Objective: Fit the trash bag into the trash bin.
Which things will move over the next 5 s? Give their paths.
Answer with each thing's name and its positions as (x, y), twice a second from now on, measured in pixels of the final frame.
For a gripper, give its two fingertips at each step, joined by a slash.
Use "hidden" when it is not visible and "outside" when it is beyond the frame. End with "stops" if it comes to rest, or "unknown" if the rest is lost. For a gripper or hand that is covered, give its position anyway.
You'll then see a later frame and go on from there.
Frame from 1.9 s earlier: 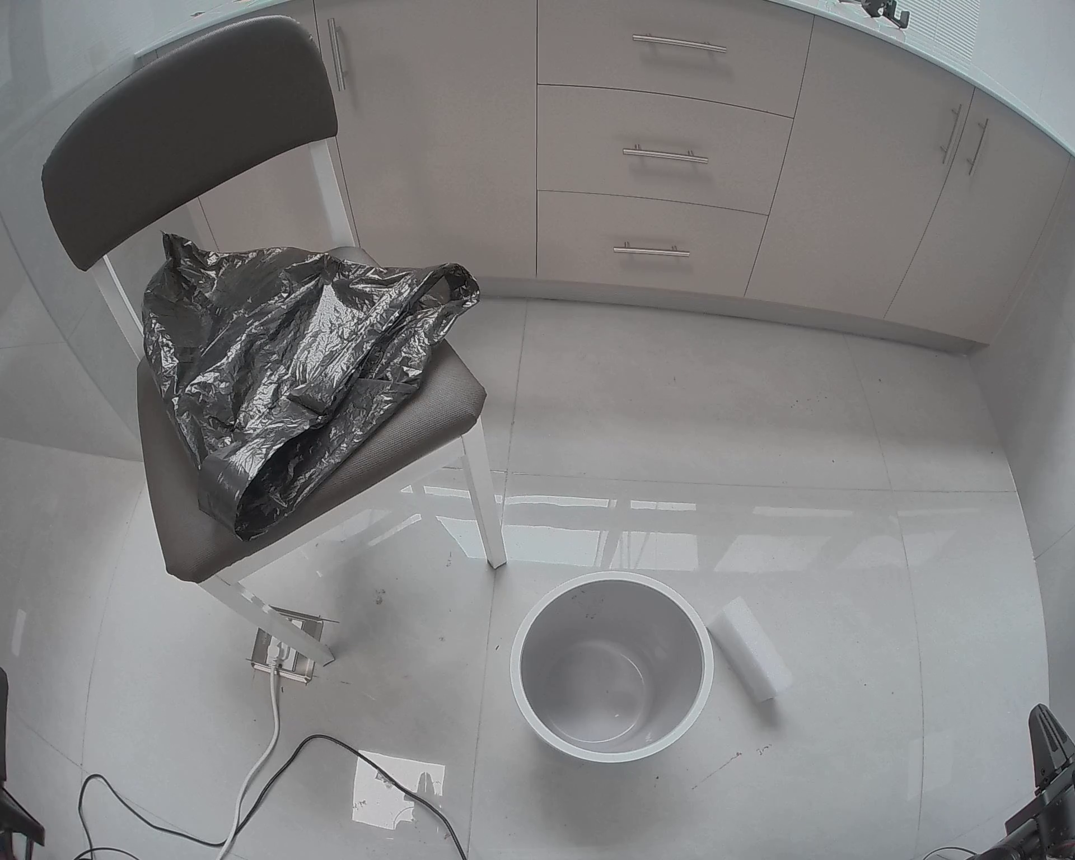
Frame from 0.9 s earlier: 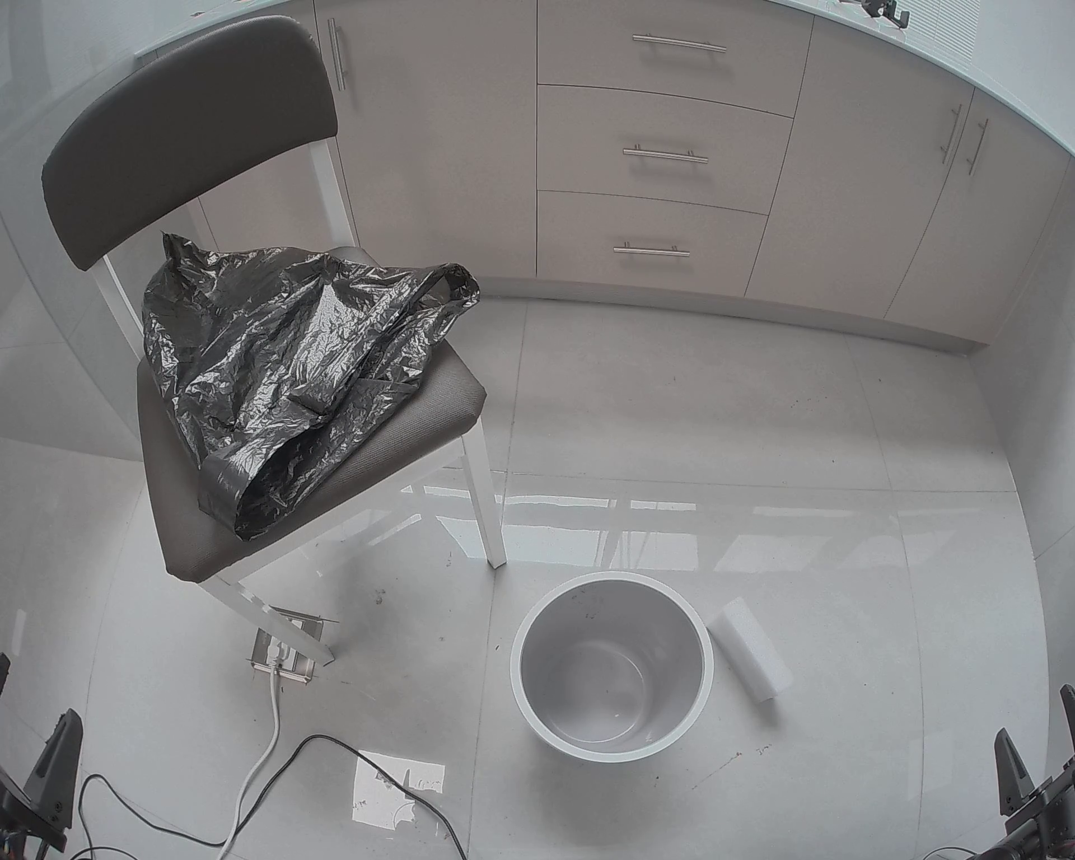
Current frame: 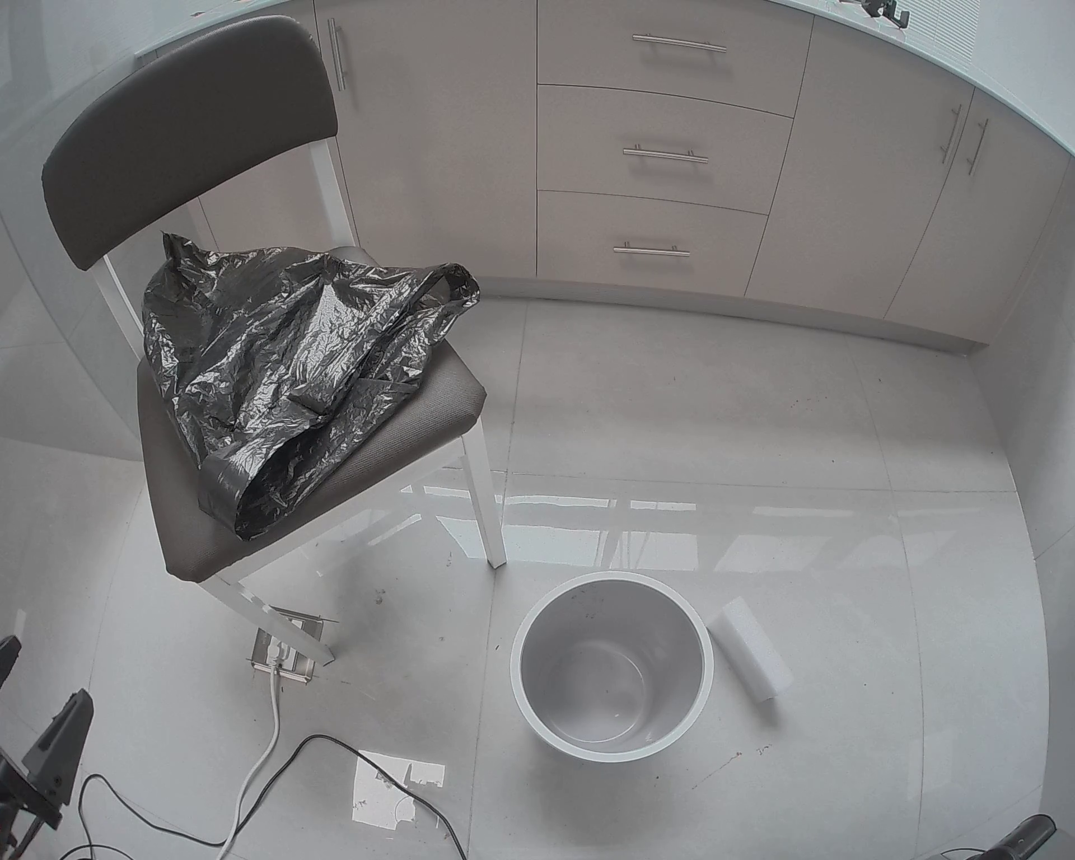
black trash bag: (292, 366) (292, 366) (292, 366) (292, 366) (292, 366) (292, 362) (304, 368) (336, 397) (393, 474) (403, 499) (411, 518)
robot's left gripper: (20, 644)/(87, 696) (100, 515)/(185, 539) (196, 479)/(292, 500) (175, 486)/(267, 510) (177, 481)/(269, 502) (207, 478)/(211, 479) (221, 463)/(225, 464) (313, 475)/(316, 476) (353, 484)/(355, 484) (345, 418)/(344, 416) (345, 382)/(345, 378)
robot's right gripper: outside (1011, 289)/(1047, 340) (932, 322)/(979, 367) (927, 331)/(975, 374) (926, 335)/(974, 377) (932, 340)/(978, 381) (944, 343)/(984, 382) (919, 371)/(963, 405) (829, 461)/(890, 466) (707, 622)/(786, 582) (626, 762)/(715, 689)

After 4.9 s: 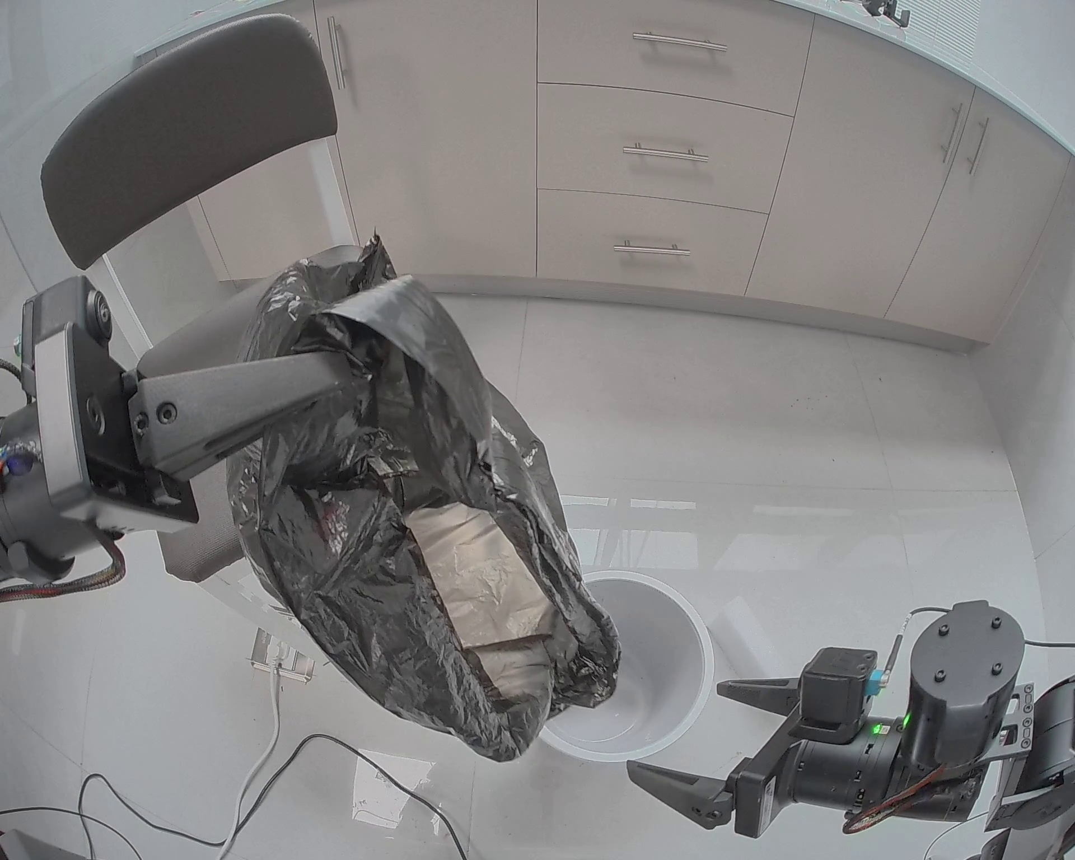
black trash bag: (412, 519) (407, 515) (403, 511) (401, 510) (406, 511) (435, 539) (501, 605) (598, 670) (672, 722) (656, 719) (629, 726)
robot's left gripper: (343, 382)/(343, 378) (344, 387)/(344, 383) (341, 394)/(341, 391) (336, 399)/(336, 395) (335, 401)/(334, 397) (340, 432)/(340, 429) (407, 536)/(408, 534) (500, 616)/(503, 615) (573, 666)/(576, 665) (595, 669)/(599, 668) (592, 672)/(596, 671)
robot's right gripper: (636, 759)/(724, 686) (564, 690)/(659, 639) (556, 640)/(649, 605) (540, 629)/(632, 596) (567, 626)/(601, 614) (611, 631)/(615, 630) (692, 696)/(696, 693) (775, 719)/(779, 717) (802, 704)/(805, 702) (752, 702)/(755, 701) (711, 708)/(714, 706)

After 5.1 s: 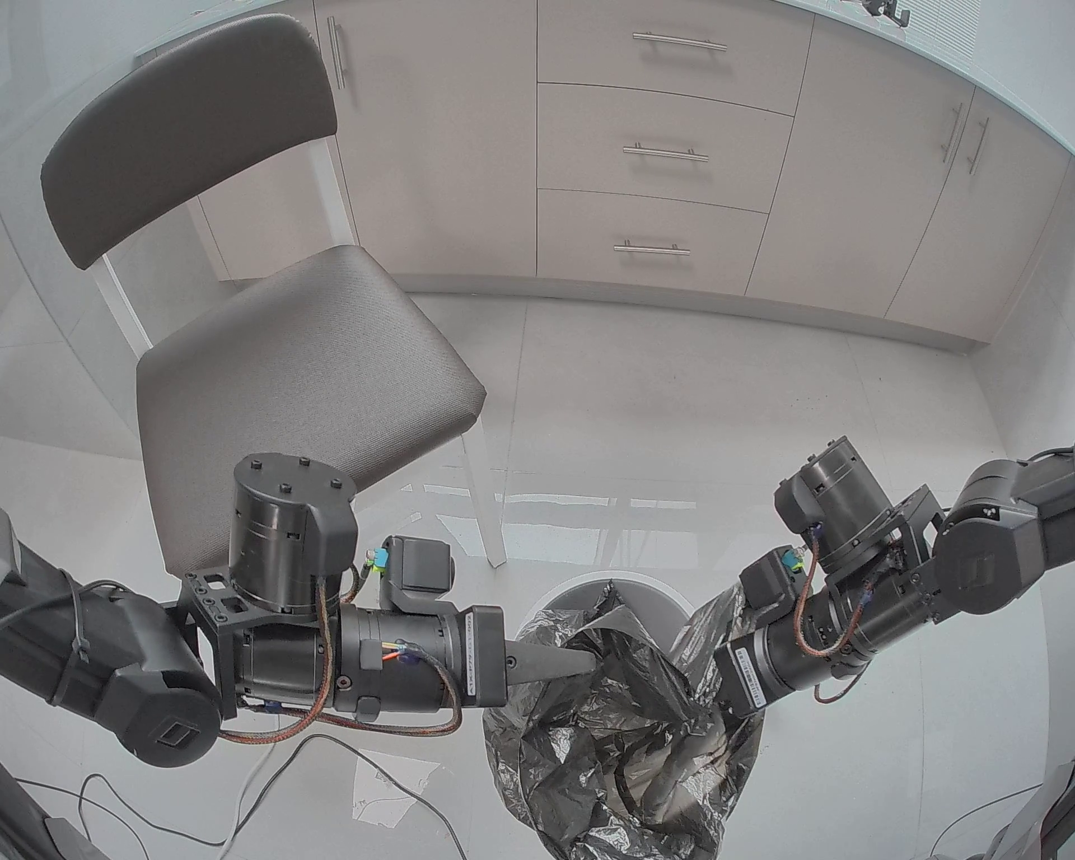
black trash bag: (623, 727) (602, 713) (627, 695) (657, 697) (663, 685) (652, 665) (635, 643) (648, 654) (649, 656) (647, 652) (644, 649)
robot's left gripper: (585, 667)/(589, 666) (544, 638)/(547, 637) (590, 630)/(593, 629) (626, 655)/(629, 655) (635, 655)/(638, 654) (596, 651)/(599, 650) (571, 593)/(574, 591) (612, 626)/(615, 624) (637, 611)/(640, 609) (624, 607)/(627, 606) (594, 614)/(597, 613)
robot's right gripper: (696, 697)/(699, 695) (654, 673)/(658, 672) (709, 657)/(713, 656) (741, 617)/(745, 617) (722, 592)/(725, 592) (699, 585)/(702, 586) (686, 555)/(689, 555) (689, 563)/(692, 563) (688, 538)/(691, 539) (688, 554)/(691, 555) (683, 566)/(686, 567)

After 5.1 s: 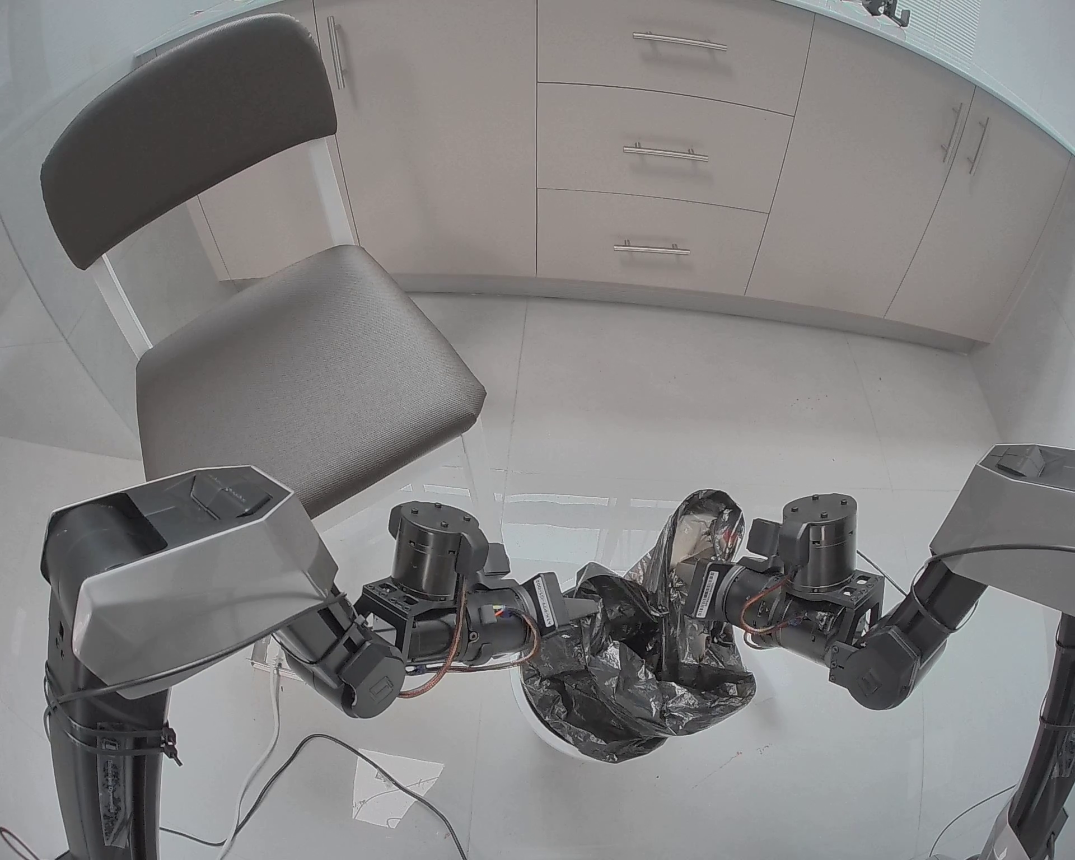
black trash bag: (643, 648) (639, 655) (634, 662) (629, 677) (623, 694) stops
robot's left gripper: (588, 612)/(591, 611) (535, 650)/(539, 648) (524, 684)/(528, 683) (507, 702)/(511, 701) (503, 725)/(507, 726) (485, 699)/(489, 699) (491, 691)/(495, 691) (494, 678)/(498, 678) (494, 666)/(498, 665) (496, 656)/(499, 656) (495, 652)/(499, 652)
robot's right gripper: (682, 568)/(685, 568) (675, 586)/(678, 587) (670, 632)/(673, 632) (674, 652)/(677, 652) (682, 655)/(685, 655) (696, 639)/(699, 639) (719, 648)/(722, 648) (721, 645)/(763, 639) (692, 615)/(765, 595) (639, 593)/(716, 560) (588, 626)/(662, 580)

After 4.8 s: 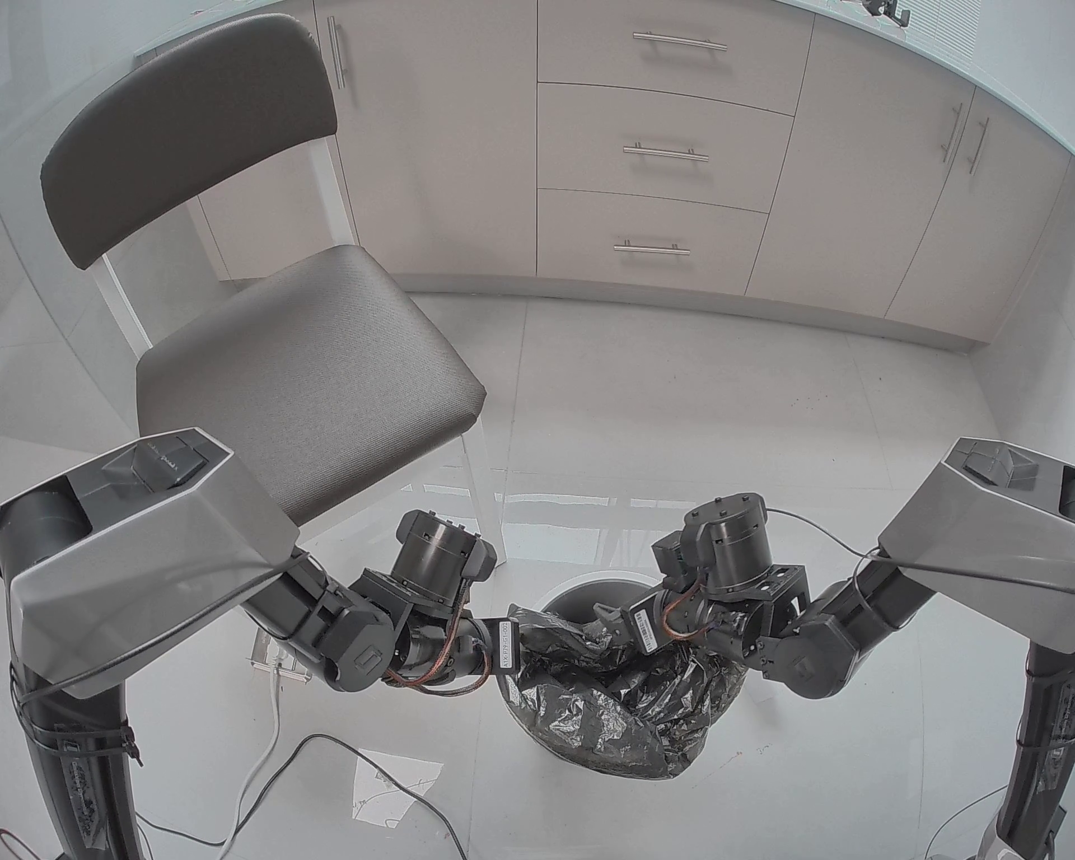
black trash bag: (621, 685) (618, 689) (618, 682) (616, 672) (611, 663) stops
robot's left gripper: (496, 654)/(500, 654) (495, 652)/(499, 652) (494, 651)/(498, 651) (489, 646)/(493, 646) (488, 636)/(491, 636) (487, 641)/(493, 641) (437, 623)/(517, 627) (448, 612)/(526, 616) (455, 600)/(532, 603) (447, 591)/(521, 592) (446, 601)/(519, 603)
robot's right gripper: (605, 606)/(680, 563) (579, 652)/(650, 602) (598, 632)/(666, 586) (607, 585)/(676, 547) (603, 553)/(672, 522) (603, 551)/(672, 521) (601, 544)/(671, 515) (599, 544)/(669, 515) (598, 547)/(668, 518) (597, 547)/(667, 518) (605, 565)/(674, 533)

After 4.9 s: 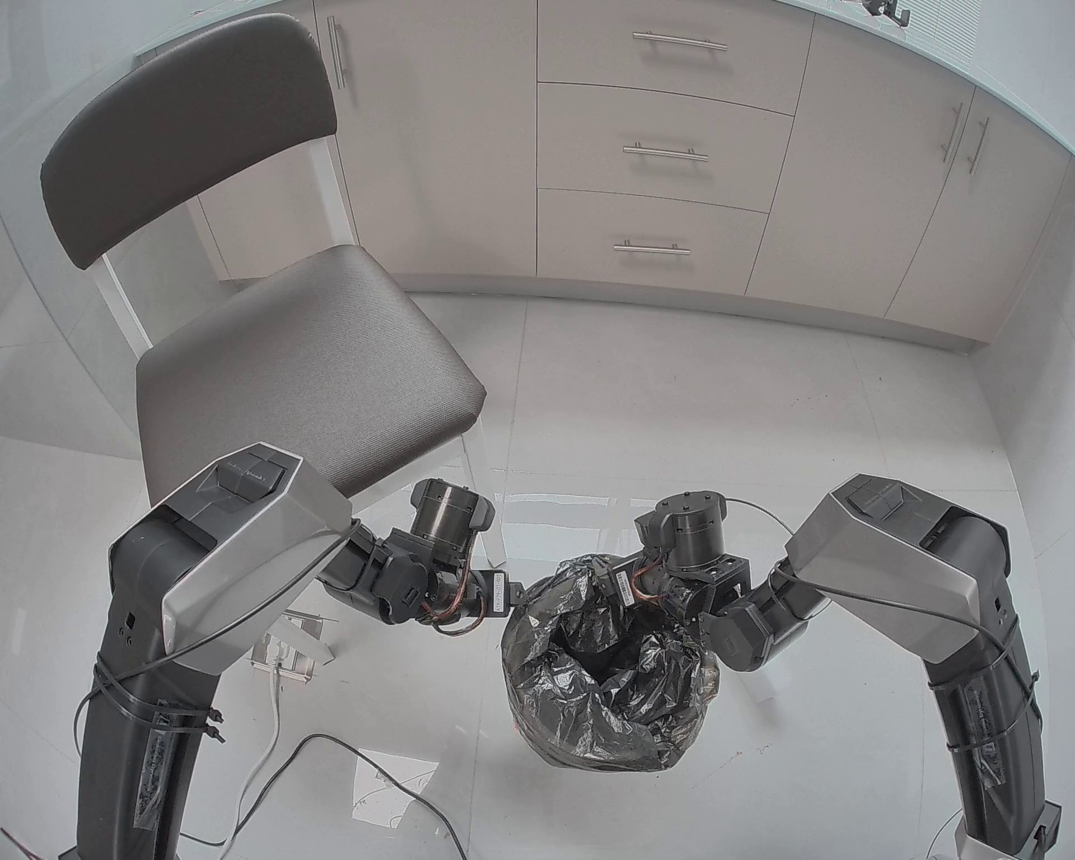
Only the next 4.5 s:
robot's left gripper: (446, 600)/(519, 601) (445, 604)/(518, 604) (470, 617)/(549, 618) (476, 628)/(556, 632) (450, 625)/(527, 636) (446, 628)/(522, 641) (489, 656)/(570, 672) (487, 672)/(565, 696) (484, 680)/(559, 711) (502, 662)/(580, 684)
robot's right gripper: (603, 560)/(673, 529) (617, 586)/(687, 548) (654, 602)/(721, 569) (684, 622)/(749, 590) (694, 629)/(759, 597) (695, 630)/(761, 598) (675, 664)/(741, 623) (686, 673)/(752, 634) (706, 686)/(771, 648) (693, 669)/(759, 633)

